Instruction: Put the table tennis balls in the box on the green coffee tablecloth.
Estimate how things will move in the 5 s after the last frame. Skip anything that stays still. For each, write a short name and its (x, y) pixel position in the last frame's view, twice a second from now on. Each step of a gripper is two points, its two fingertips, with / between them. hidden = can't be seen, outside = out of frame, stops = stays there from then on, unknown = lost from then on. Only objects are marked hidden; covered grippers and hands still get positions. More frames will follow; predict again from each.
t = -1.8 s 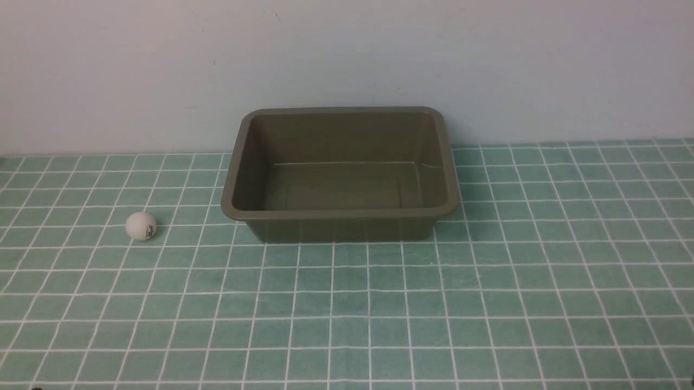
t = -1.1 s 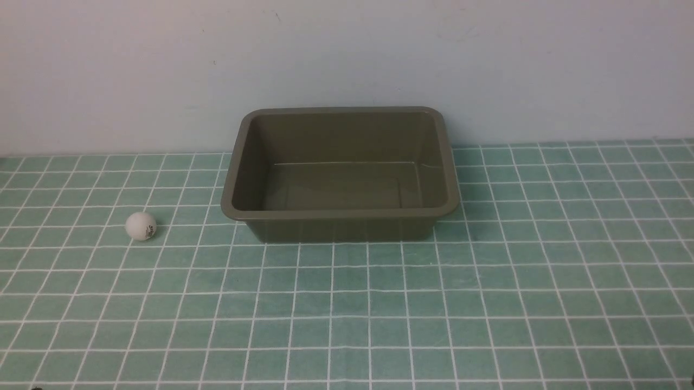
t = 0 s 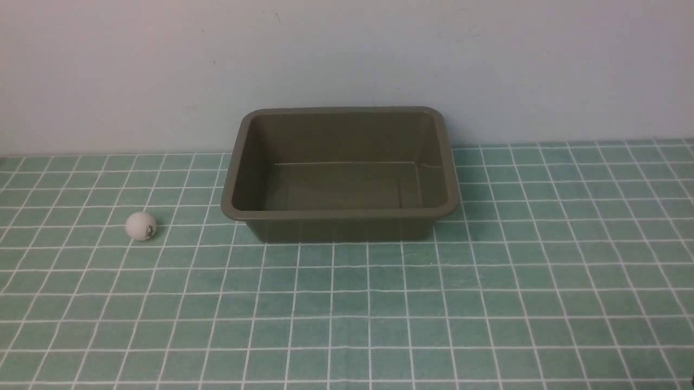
robot's left gripper: outside outside outside (22, 156)/(75, 160) (95, 201)/(133, 205) (111, 202)/(146, 207) (123, 218)/(156, 223) (132, 234)/(163, 239) (136, 234)/(160, 237) (116, 142)/(145, 145) (208, 127)/(234, 132)

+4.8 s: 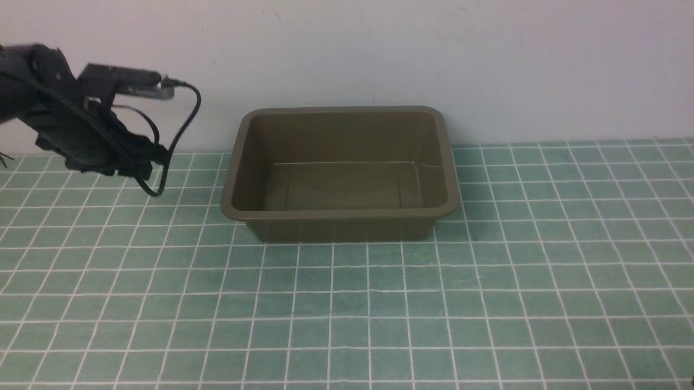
white table tennis ball: hidden hidden hidden hidden hidden (316, 197) (325, 199) (335, 205) (337, 207) (335, 206) (332, 205)
robot's left gripper: (170, 125)/(197, 129) (283, 140)/(307, 149) (306, 187)/(327, 198) (304, 176)/(328, 192) (306, 146)/(323, 158) (205, 102)/(205, 102) outside outside outside outside outside

